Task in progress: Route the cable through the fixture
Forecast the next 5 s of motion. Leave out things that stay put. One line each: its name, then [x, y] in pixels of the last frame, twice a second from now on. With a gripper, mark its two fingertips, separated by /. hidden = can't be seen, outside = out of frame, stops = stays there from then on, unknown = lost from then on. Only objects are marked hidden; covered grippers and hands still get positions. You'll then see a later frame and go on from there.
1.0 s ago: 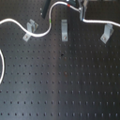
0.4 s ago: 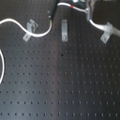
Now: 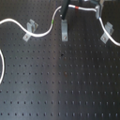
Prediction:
white cable with colored marks: [59, 23] [60, 23] [60, 23] [60, 23] [60, 23] [60, 23] [59, 24] [59, 24] [59, 25] [60, 26] [60, 27]
robot gripper: [97, 18]/[99, 18] [102, 17]/[104, 16] [105, 17]/[107, 16] [104, 19]/[106, 19] [104, 19]/[106, 19] [105, 18]/[107, 18] [101, 19]/[104, 19] [101, 21]/[103, 21] [102, 21]/[104, 22] [102, 24]/[104, 25] [102, 28]/[104, 29]

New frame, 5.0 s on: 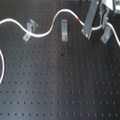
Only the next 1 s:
robot gripper: [102, 28]/[104, 29] [101, 28]/[103, 29] [96, 32]/[98, 33]

